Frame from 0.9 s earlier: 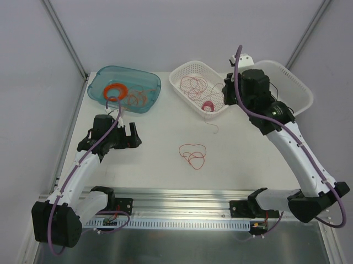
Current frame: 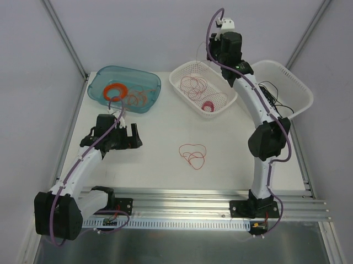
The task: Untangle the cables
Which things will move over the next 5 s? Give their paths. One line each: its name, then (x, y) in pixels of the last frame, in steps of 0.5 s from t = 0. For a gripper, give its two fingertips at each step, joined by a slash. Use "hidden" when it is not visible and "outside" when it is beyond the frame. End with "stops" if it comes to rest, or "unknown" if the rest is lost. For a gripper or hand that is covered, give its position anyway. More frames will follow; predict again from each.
thin pink cable: (198, 65) (194, 84) stops
thin orange cable: (193, 156) (193, 156) (193, 156) (193, 156) (193, 156) (189, 153) (170, 124) (142, 84) (137, 93) (138, 97) (138, 97)
robot's left gripper: (124, 144)/(142, 143) (127, 145)/(144, 144) (147, 150)/(164, 153) (170, 150)/(188, 153) (178, 152)/(189, 154) (178, 154)/(178, 154) (165, 116)/(165, 116) (126, 70)/(127, 70) (122, 87)/(139, 81) (110, 91)/(130, 85) (79, 132)/(102, 128)
robot's right gripper: (208, 48)/(209, 48) (202, 79)/(218, 78) (225, 101)/(246, 101) (237, 132)/(258, 134) (237, 139)/(257, 141) (236, 141)/(256, 143) (235, 142)/(255, 143) (235, 142)/(256, 144) (237, 144)/(257, 145) (241, 142)/(263, 143) (268, 142)/(293, 146)

